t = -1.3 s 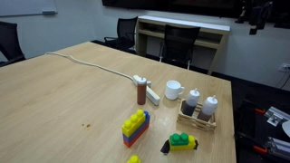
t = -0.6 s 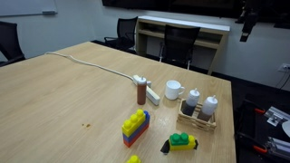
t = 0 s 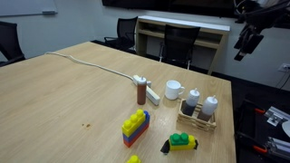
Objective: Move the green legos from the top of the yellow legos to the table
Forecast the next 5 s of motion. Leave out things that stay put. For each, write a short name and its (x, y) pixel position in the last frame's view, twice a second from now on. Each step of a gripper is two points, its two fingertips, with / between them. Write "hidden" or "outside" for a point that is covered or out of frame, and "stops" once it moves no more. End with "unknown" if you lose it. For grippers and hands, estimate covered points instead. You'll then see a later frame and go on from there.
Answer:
gripper: (237, 49)/(237, 60) (236, 50)/(237, 60) (217, 71)/(225, 89) (209, 87)/(221, 110) (208, 92)/(221, 117) (203, 114)/(219, 140) (185, 122)/(198, 146) (175, 126)/(185, 149) (171, 125)/(179, 148) (172, 130)/(177, 144) (173, 135)/(177, 144)

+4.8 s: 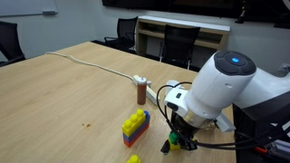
green lego block: (179, 138) (179, 137) (179, 137) (181, 138) (189, 147) (196, 156) (202, 161) (207, 158) (211, 154) (206, 156) (206, 156)
gripper: (173, 134)/(176, 144) (174, 135)/(177, 144) (174, 135)/(177, 144) (175, 132)/(178, 141) (177, 131)/(180, 140) (186, 150)/(192, 161) (197, 158)/outside (203, 152)/(210, 161) (205, 152)/(211, 161) (203, 146)/outside (195, 135)/(212, 161)

